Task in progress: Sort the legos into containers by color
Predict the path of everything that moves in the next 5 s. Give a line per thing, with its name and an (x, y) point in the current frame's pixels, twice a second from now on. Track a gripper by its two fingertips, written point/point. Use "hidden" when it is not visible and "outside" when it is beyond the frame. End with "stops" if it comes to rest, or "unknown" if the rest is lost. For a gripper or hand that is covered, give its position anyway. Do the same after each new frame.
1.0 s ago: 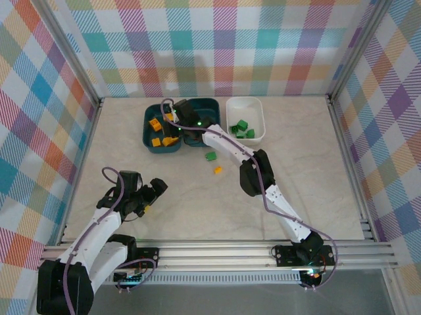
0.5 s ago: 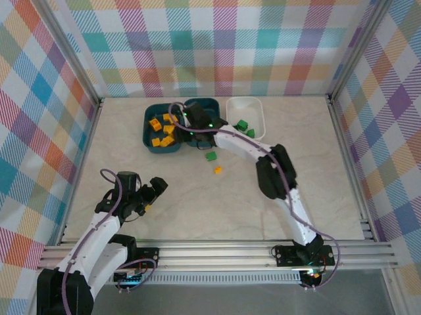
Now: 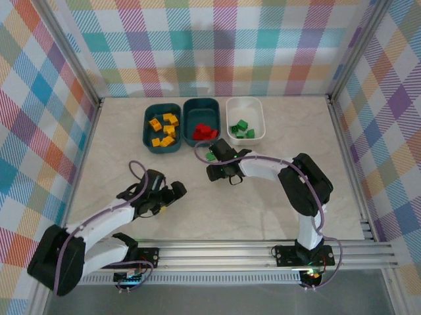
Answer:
green lego: (210, 156) (210, 156) (210, 156) (210, 156) (210, 156) (210, 156) hidden hidden hidden hidden (251, 125)
robot's left gripper: (166, 204)/(183, 192) (170, 201)/(189, 191) (174, 197)/(192, 187) (152, 191)/(166, 175) (151, 200)/(166, 185) (154, 204)/(168, 188) (165, 205)/(180, 192) (165, 203)/(181, 190) (172, 192)/(188, 179) (172, 188)/(190, 176) (147, 160)/(170, 150)
robot's right gripper: (212, 173)/(225, 168) (212, 170)/(222, 165) (216, 167)/(222, 164) (177, 129)/(183, 128) (160, 128)/(171, 125) (189, 144)/(203, 141) (202, 156)/(218, 151) (210, 157)/(219, 155) (230, 130)/(239, 129) (240, 120)/(256, 121) (234, 134)/(256, 133)

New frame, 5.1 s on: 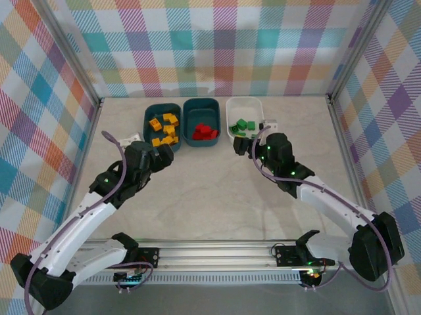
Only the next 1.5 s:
robot's left gripper: (142, 160)/(165, 149) (128, 166)/(152, 164) (131, 162)/(153, 160) (134, 156)/(156, 154)
robot's right gripper: (238, 137)/(260, 136) (247, 150)/(269, 140) (265, 158)/(287, 151) (280, 147)/(302, 146)

